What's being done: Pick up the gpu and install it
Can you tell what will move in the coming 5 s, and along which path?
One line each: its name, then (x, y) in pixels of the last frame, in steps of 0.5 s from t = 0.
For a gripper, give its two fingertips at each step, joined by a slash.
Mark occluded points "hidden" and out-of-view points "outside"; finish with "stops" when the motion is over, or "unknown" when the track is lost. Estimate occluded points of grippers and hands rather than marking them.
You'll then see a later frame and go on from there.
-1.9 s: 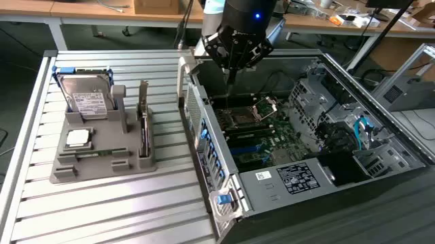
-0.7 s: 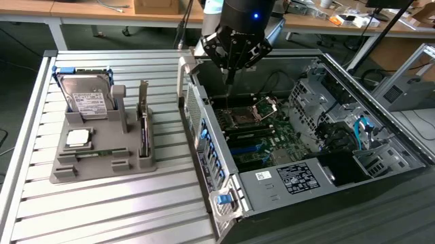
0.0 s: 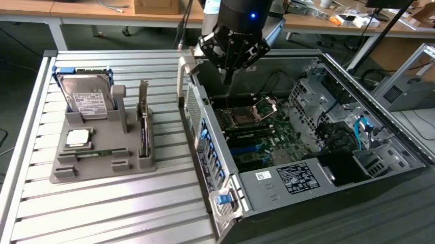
gripper: (226, 81)/(225, 81) (225, 81)/(225, 81) (224, 81)/(224, 81) (222, 81)/(222, 81) (221, 81)/(221, 81) (220, 81)/(220, 81) (218, 81)/(218, 81) (217, 82)/(216, 82) (215, 82)/(215, 82) stops

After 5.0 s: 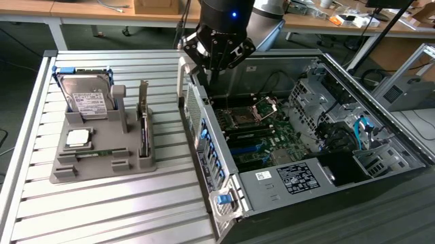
gripper: (212, 82)/(212, 82) (211, 82)/(211, 82) (210, 82)/(210, 82) (209, 82)/(208, 82) (208, 82)/(208, 82) (207, 82)/(206, 82) (206, 82)/(205, 82) (205, 82)/(205, 82) (203, 82)/(203, 82) (201, 82)/(201, 82) (199, 83)/(199, 83)

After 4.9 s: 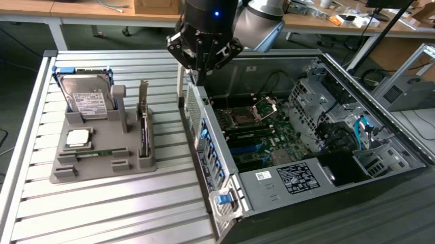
gripper: (200, 82)/(199, 82) (198, 83)/(198, 83) (196, 83)/(196, 83) (194, 83)/(194, 83) (193, 83)/(193, 83) (192, 83)/(191, 83) (190, 83)/(189, 83) (188, 83)/(188, 83) (187, 83)/(186, 83) stops

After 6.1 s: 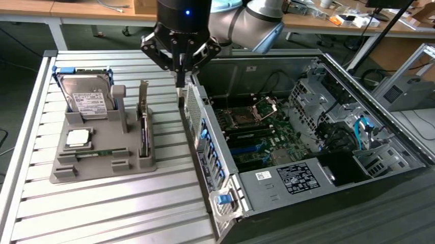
gripper: (180, 84)/(179, 84) (178, 84)/(178, 84) (176, 84)/(176, 84) (174, 84)/(174, 84) (172, 84)/(172, 84) (171, 84)/(170, 84) (169, 84)/(169, 84) (168, 84)/(167, 84) (166, 84)/(166, 84) (164, 84)/(164, 84) (163, 85)/(162, 85)

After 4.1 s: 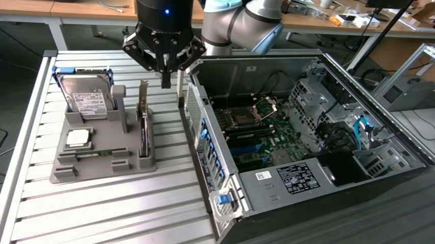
gripper: (166, 84)/(166, 84) (164, 85)/(164, 85) (162, 85)/(162, 85) (160, 85)/(160, 85) (158, 85)/(158, 85) (157, 85)/(157, 85) (156, 85)/(155, 85) (154, 85)/(154, 85) (153, 85)/(153, 85) stops

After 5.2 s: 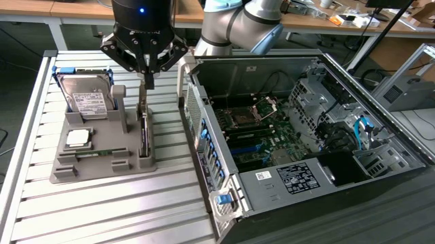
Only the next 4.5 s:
gripper: (149, 85)/(149, 85) (148, 86)/(148, 86) (146, 86)/(146, 86) (145, 86)/(145, 86) (143, 86)/(143, 86) (141, 86)/(141, 86) (138, 86)/(138, 86) (136, 86)/(136, 86) (134, 86)/(134, 86) (132, 86)/(132, 86)

